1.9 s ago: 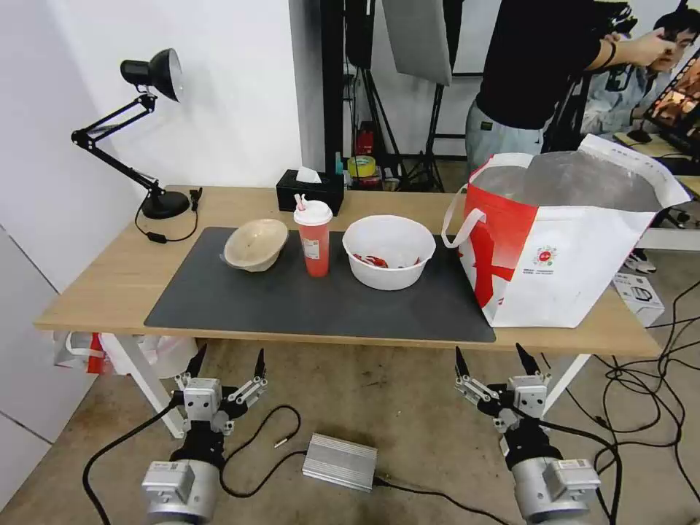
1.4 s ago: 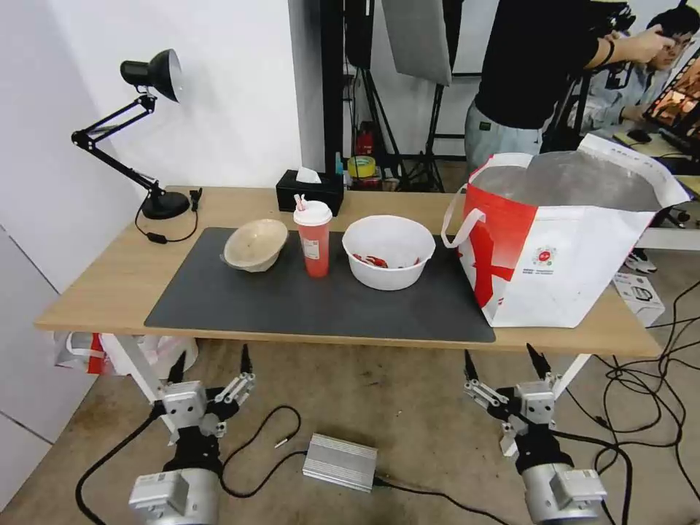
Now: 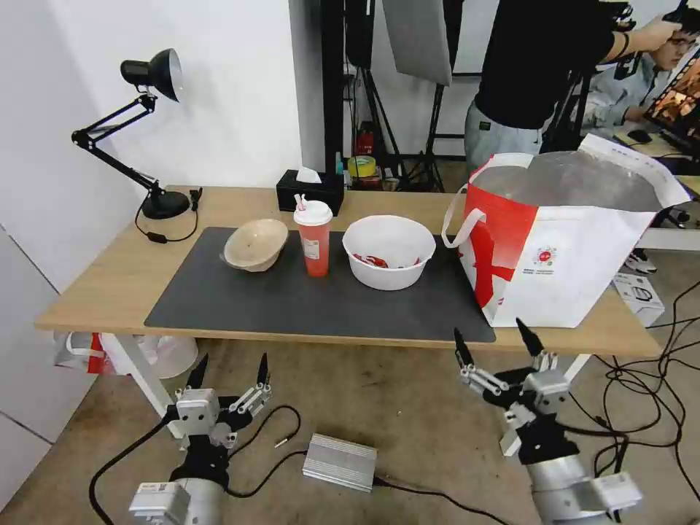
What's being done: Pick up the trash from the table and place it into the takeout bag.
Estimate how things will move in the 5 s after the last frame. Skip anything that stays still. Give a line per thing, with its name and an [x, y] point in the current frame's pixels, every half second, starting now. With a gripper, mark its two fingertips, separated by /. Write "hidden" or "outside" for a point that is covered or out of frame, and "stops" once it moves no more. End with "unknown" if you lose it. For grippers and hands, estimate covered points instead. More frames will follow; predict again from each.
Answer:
robot's left gripper: [205, 360]/[266, 357] [198, 361]/[259, 355] stops
robot's right gripper: [519, 316]/[458, 327] [505, 282]/[447, 302] [484, 279]/[432, 303] [476, 261]/[426, 287] [467, 240]/[420, 270] [442, 234]/[400, 263] [421, 223]/[384, 254] [415, 233]/[380, 264] [415, 235]/[383, 269] [433, 229]/[402, 262] [443, 228]/[411, 256]

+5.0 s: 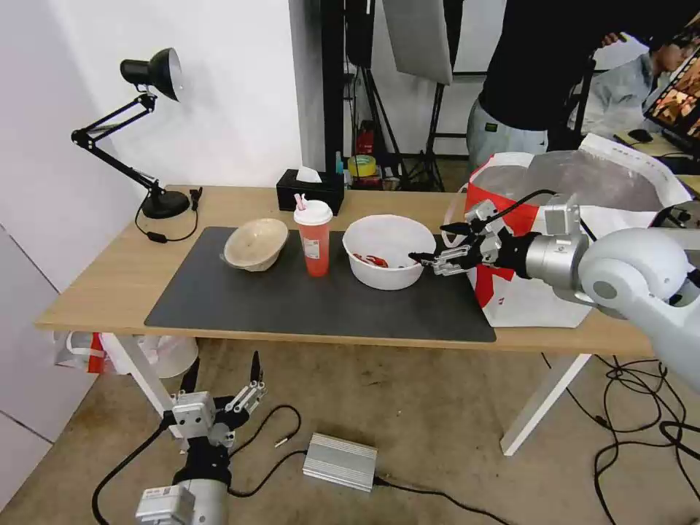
robot's right gripper: [443, 228]/[411, 256] [437, 230]/[407, 255] [428, 228]/[399, 255] [413, 230]/[387, 261] [397, 233]/[375, 268] [390, 238]/[372, 275] [395, 238]/[377, 272] [395, 238]/[377, 271] [389, 238]/[371, 270] [382, 233]/[365, 265] [377, 235]/[359, 266]

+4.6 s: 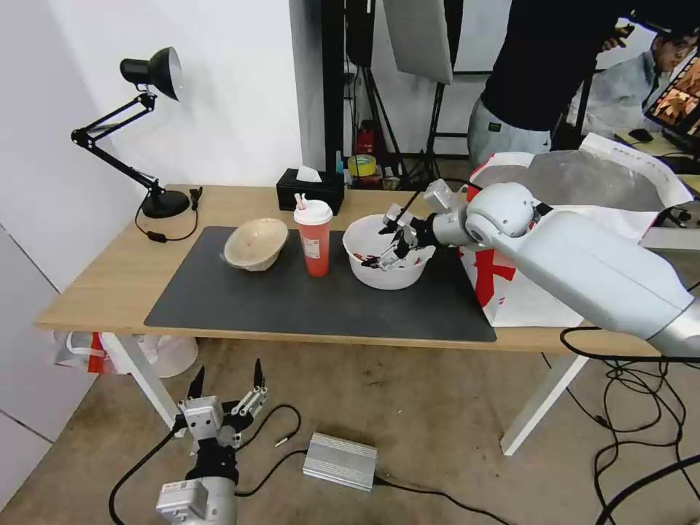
robot's right gripper: [382, 233]/[364, 264] [377, 236]/[358, 267] [372, 238]/[353, 269] [365, 238]/[346, 269] [365, 246]/[347, 277] [372, 253]/[354, 284] [375, 256]/[357, 286] [379, 259]/[361, 288] [375, 267]/[365, 283] [370, 275]/[369, 276] [367, 273]/[367, 273]

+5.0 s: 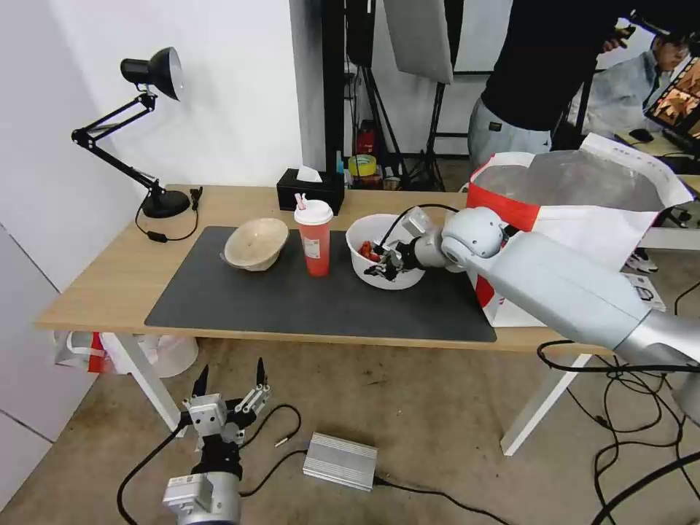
white plastic bowl with food scraps: [390, 252] [391, 242] [392, 211] [394, 175] [402, 155] [429, 141] [453, 124] [478, 118] [504, 125] [518, 138] [522, 153]
robot's right gripper: [367, 273]/[367, 273] [366, 262]/[366, 263] [366, 233]/[366, 233] [364, 190]/[364, 191] [371, 173]/[371, 174] [396, 158]/[396, 158] [418, 137]/[418, 138] [443, 132]/[443, 132] [466, 137]/[466, 137] [482, 150]/[481, 150] [485, 165]/[485, 165]

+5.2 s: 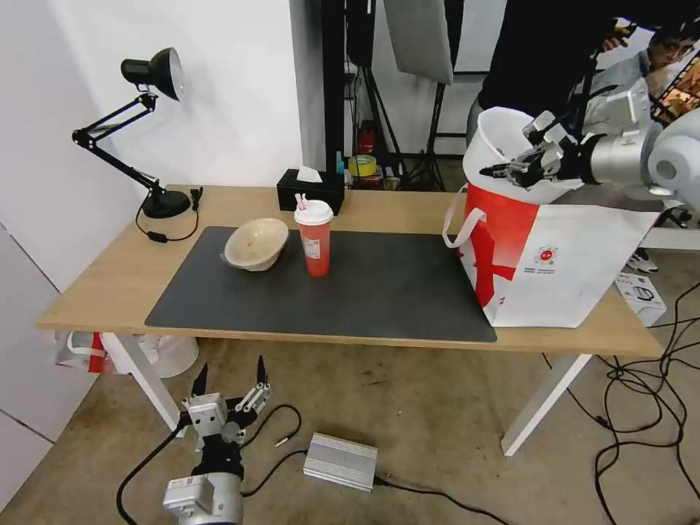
white plastic bowl with food scraps: [521, 160] [514, 167] [510, 172] [516, 170] [528, 173] [525, 203] [523, 227] stops
robot's right gripper: [483, 172]/[483, 172] [477, 184]/[476, 184] [476, 190]/[476, 190] [479, 188]/[479, 188] [493, 172]/[477, 184] [512, 157]/[478, 182] [518, 150]/[482, 176] [519, 152]/[484, 178] [519, 134]/[480, 162] [510, 105]/[461, 134] [491, 121]/[439, 148]

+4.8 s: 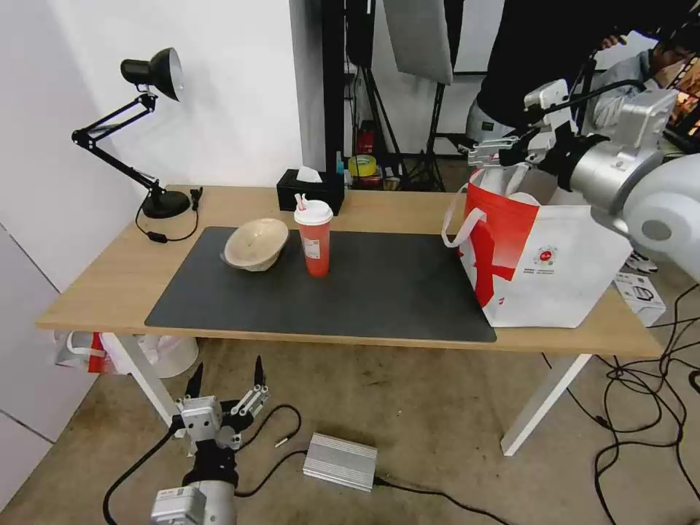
robot's right gripper: [499, 108]/[449, 136] [486, 136]/[432, 160] [486, 175]/[432, 193] [475, 209]/[424, 225] [467, 261]/[418, 276] [484, 282]/[430, 293] [490, 294]/[434, 303] [496, 311]/[438, 320] [509, 325]/[448, 331] [521, 340]/[458, 341] [522, 347]/[460, 347]

